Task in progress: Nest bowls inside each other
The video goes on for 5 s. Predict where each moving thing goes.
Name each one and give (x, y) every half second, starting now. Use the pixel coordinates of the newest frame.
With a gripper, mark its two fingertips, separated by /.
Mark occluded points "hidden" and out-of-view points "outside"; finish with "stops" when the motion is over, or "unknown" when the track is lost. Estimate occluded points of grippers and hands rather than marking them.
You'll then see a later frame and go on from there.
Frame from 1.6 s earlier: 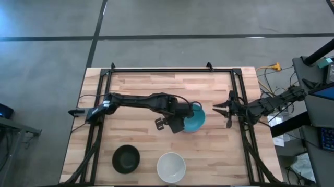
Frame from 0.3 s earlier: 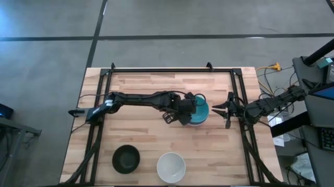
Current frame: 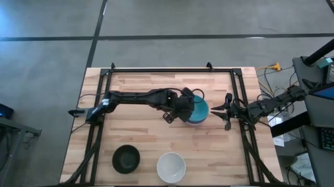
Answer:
robot's left gripper: (186, 104)/(182, 108) (184, 97)/(181, 102) (180, 94)/(180, 97) (179, 98)/(179, 98) (178, 100)/(178, 100) (188, 106)/(188, 106) (186, 104)/(186, 105) (185, 105)/(185, 105) (186, 105)/(186, 105) (183, 122)/(183, 123) (171, 147)/(170, 147)
robot's right gripper: (210, 111)/(211, 109) (210, 112)/(211, 110) (210, 112)/(211, 110) (210, 114)/(210, 111) (211, 112)/(211, 110) (211, 112)/(211, 110) (210, 112)/(210, 110) (204, 107)/(204, 105) stops

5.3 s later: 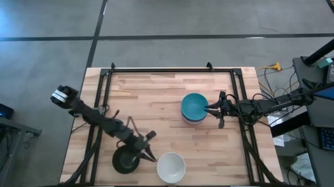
black bowl: (126, 159) (126, 159) (126, 159) (126, 159) (126, 159) (126, 159) (127, 160) (129, 160) (140, 153) (163, 139) (186, 125)
robot's left gripper: (157, 161)/(157, 161) (140, 142)/(140, 142) (139, 138)/(140, 144) (130, 135)/(131, 143) (129, 140)/(129, 146) (129, 141)/(130, 148) (129, 145)/(129, 147) (133, 147)/(133, 147) (132, 132)/(132, 132) (151, 112)/(151, 112) (182, 103)/(182, 103)

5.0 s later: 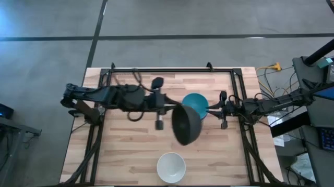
teal bowl: (195, 106) (195, 106) (195, 106) (195, 106) (195, 106) (192, 106) (187, 106) (181, 105) (172, 104) stops
pink bowl: (194, 112) hidden (194, 112) (194, 112) (194, 112) (191, 111) (186, 111) (181, 110) (172, 110) stops
black bowl: (186, 125) (197, 108) (199, 95) (195, 98) (194, 99) (190, 97) (185, 97) (180, 96) (174, 95) (170, 92) (171, 101)
robot's left gripper: (182, 103)/(182, 103) (194, 88)/(194, 88) (194, 81)/(194, 81) (191, 86)/(191, 86) (191, 88)/(191, 88) (189, 86)/(189, 86) (181, 85)/(181, 85) (177, 82)/(177, 82) (171, 83)/(171, 83) (165, 80)/(165, 80) (166, 91)/(166, 91)
robot's right gripper: (206, 110)/(206, 108) (210, 110)/(210, 107) (211, 109)/(211, 107) (211, 110)/(211, 108) (209, 112)/(209, 110) (209, 113)/(209, 112) (202, 111)/(202, 109) (193, 113)/(194, 111) (185, 114)/(185, 112) (189, 114)/(189, 112) (200, 112)/(200, 109)

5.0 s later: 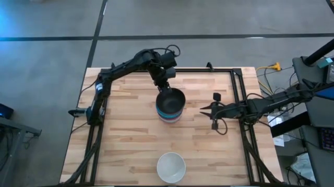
robot's left gripper: (166, 91)/(166, 91) (166, 89)/(166, 89) (166, 94)/(166, 94) (166, 93)/(167, 94) (165, 87)/(167, 92) (159, 106)/(160, 113) (160, 143)/(159, 149) (159, 152)/(158, 157) (157, 153)/(156, 159) (154, 158)/(153, 165) (154, 158)/(153, 165)
robot's right gripper: (200, 112)/(200, 109) (201, 111)/(201, 109) (201, 111)/(201, 109) (201, 111)/(201, 109) (201, 111)/(201, 109) (203, 124)/(202, 122) (202, 133)/(202, 131) (191, 167)/(189, 165) (184, 175)/(181, 172) (186, 179)/(182, 175) (188, 180)/(185, 176)

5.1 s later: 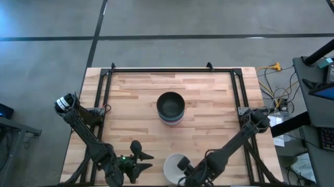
white bowl: (177, 168) (177, 168) (178, 164) (178, 148) (174, 126) (170, 106) (172, 101) (172, 99) (171, 101) stops
robot's left gripper: (154, 158)/(153, 164) (154, 158)/(152, 164) (153, 158)/(152, 164) (153, 157)/(152, 163) (154, 155)/(153, 161) (150, 137)/(152, 142) stops
robot's right gripper: (189, 182)/(186, 178) (190, 181)/(187, 177) (188, 176)/(188, 176) (188, 161)/(188, 161) (189, 140)/(189, 140) (173, 118)/(173, 118) (175, 106)/(175, 106) (177, 115)/(177, 115) (174, 117)/(174, 117) stops

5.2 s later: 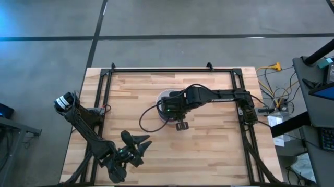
robot's left gripper: (150, 136)/(152, 140) (150, 136)/(152, 141) (150, 136)/(152, 141) (150, 135)/(153, 140) (159, 132)/(160, 134) (160, 124)/(160, 124) (161, 110)/(161, 110) (162, 102)/(162, 102) (163, 101)/(163, 101) (162, 101)/(162, 101) (158, 102)/(158, 102)
robot's right gripper: (174, 115)/(174, 114) (175, 116)/(174, 113) (178, 114)/(178, 110) (177, 120)/(177, 118) (180, 112)/(180, 111) (181, 105)/(181, 104) (182, 106)/(182, 106) (182, 102)/(182, 102) (182, 103)/(182, 102) (182, 102)/(182, 101) (189, 101)/(189, 101)

